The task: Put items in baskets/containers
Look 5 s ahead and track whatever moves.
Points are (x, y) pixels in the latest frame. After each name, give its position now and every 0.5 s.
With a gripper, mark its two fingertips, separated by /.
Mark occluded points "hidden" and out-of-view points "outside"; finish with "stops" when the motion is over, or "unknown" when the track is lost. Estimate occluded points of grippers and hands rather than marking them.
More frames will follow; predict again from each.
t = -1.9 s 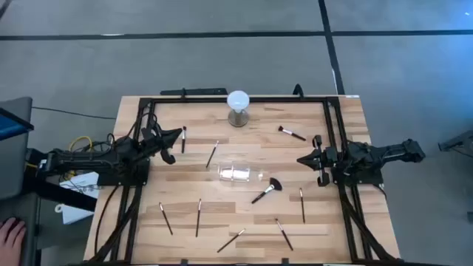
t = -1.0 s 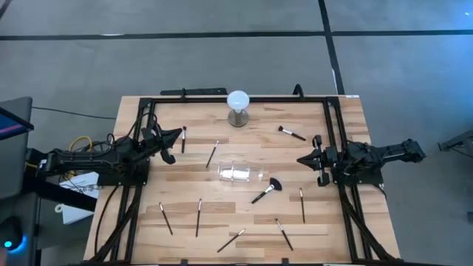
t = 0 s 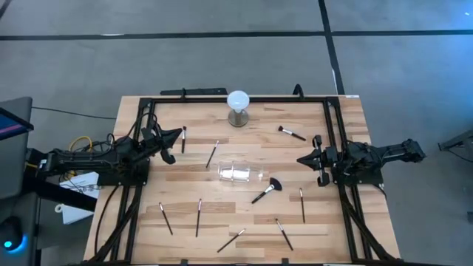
robot's left gripper: (182, 130)/(182, 130) (182, 130)/(182, 130) (182, 130)/(182, 130) (180, 128)/(180, 128) (173, 122)/(173, 122) (192, 143)/(191, 146) (196, 149)/(195, 155) stops
robot's right gripper: (296, 160)/(296, 160) (296, 160)/(296, 160) (297, 159)/(297, 159) (300, 146)/(300, 146) (293, 132)/(295, 129) (287, 128)/(288, 125) (284, 132)/(287, 126) (286, 133)/(289, 128) (288, 133)/(288, 132) (281, 132)/(281, 132) (294, 138)/(296, 134)

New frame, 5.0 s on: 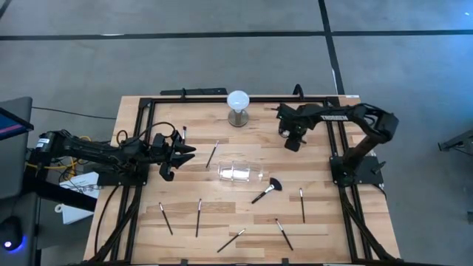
thick round-tipped makeup brush: (293, 135) (297, 134) (294, 132) (282, 131) (265, 136) (246, 152) (242, 152) (248, 159) (257, 161) stops
robot's right gripper: (294, 138)/(296, 134) (298, 136)/(300, 132) (298, 138)/(299, 135) (285, 139)/(286, 138) (264, 138)/(264, 137) (244, 154)/(244, 153) (241, 155)/(241, 154) (249, 160)/(249, 159) (256, 165)/(256, 163) (260, 162)/(261, 161) (256, 165)/(256, 163)

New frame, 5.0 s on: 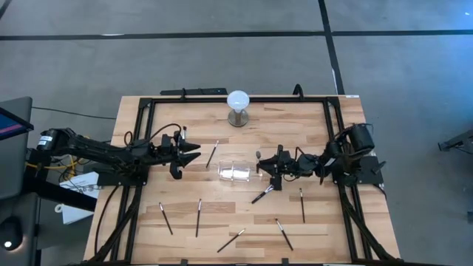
robot's left gripper: (201, 147)/(201, 153) (199, 142)/(201, 148) (200, 143)/(202, 147) (200, 143)/(201, 147) (200, 143)/(201, 147) (200, 144)/(201, 148) (202, 149)/(203, 153) (202, 155)/(203, 159) (202, 159)/(204, 161) (209, 171)/(210, 175) (208, 181)/(207, 185)
robot's right gripper: (256, 165)/(256, 163) (256, 166)/(256, 163) (256, 165)/(256, 162) (256, 165)/(256, 161) (260, 164)/(261, 156) (266, 161)/(268, 154) (267, 161)/(269, 156) (273, 175)/(275, 170) (284, 188)/(286, 182) (288, 205)/(290, 199) (293, 219)/(295, 214)

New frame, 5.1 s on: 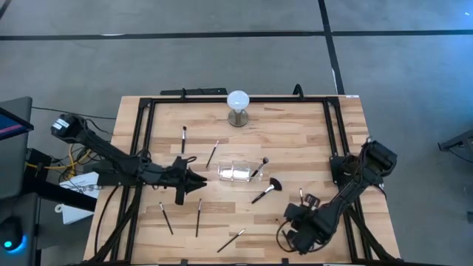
thin black makeup brush: (302, 205) (302, 205) (302, 205) (302, 205) (303, 205) (304, 205) (299, 200) (294, 196) (289, 193) (283, 191) (262, 200)
robot's left gripper: (207, 181)/(207, 185) (199, 185)/(199, 189) (198, 183)/(198, 187) (199, 182)/(199, 187) (199, 182)/(199, 187) (199, 182)/(199, 187) (199, 182)/(199, 187) (198, 181)/(198, 186) (209, 187)/(207, 193) (224, 182)/(223, 195) (229, 188)/(227, 202)
robot's right gripper: (294, 218)/(297, 213) (298, 199)/(301, 196) (298, 201)/(301, 199) (301, 198)/(306, 194) (299, 199)/(304, 195) (302, 202)/(305, 199) (302, 203)/(303, 203) (292, 199)/(292, 199) (290, 189)/(290, 189) (281, 191)/(281, 191) (259, 200)/(259, 200)

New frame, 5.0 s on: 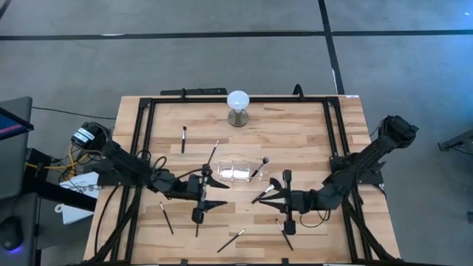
thin black makeup brush: (261, 200) (255, 195) (252, 186) (250, 181) (249, 179) (249, 178) (249, 179) (248, 178) (242, 173) (234, 167) (226, 160)
robot's left gripper: (230, 188)/(229, 202) (246, 178)/(247, 192) (251, 167)/(250, 180) (251, 170)/(249, 183) (244, 171)/(242, 185) (246, 169)/(245, 184) (255, 170)/(254, 184) (254, 173)/(254, 180) (252, 166)/(252, 167) (224, 149)/(224, 150) (228, 158)/(229, 159)
robot's right gripper: (259, 200)/(259, 200) (257, 199)/(257, 199) (251, 187)/(251, 187) (248, 181)/(248, 181) (250, 178)/(250, 178) (249, 180)/(248, 180) (248, 181)/(248, 181) (248, 179)/(248, 179) (248, 177)/(248, 170) (252, 187)/(252, 176) (253, 187)/(253, 179)

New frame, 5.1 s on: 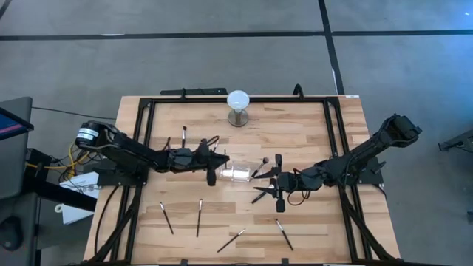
robot's left gripper: (229, 158)/(229, 159) (229, 158)/(230, 161) (216, 149)/(218, 154) (213, 153)/(215, 158) (208, 150)/(211, 154) (211, 152)/(213, 156) (212, 134)/(215, 139) (216, 114)/(220, 119) (214, 131)/(217, 137) (208, 139)/(212, 143) (211, 146)/(215, 150)
robot's right gripper: (253, 187)/(253, 179) (253, 187)/(253, 180) (254, 188)/(254, 180) (257, 178)/(257, 172) (263, 187)/(264, 181) (266, 189)/(267, 183) (264, 178)/(265, 172) (265, 156)/(267, 150) (280, 143)/(281, 138) stops

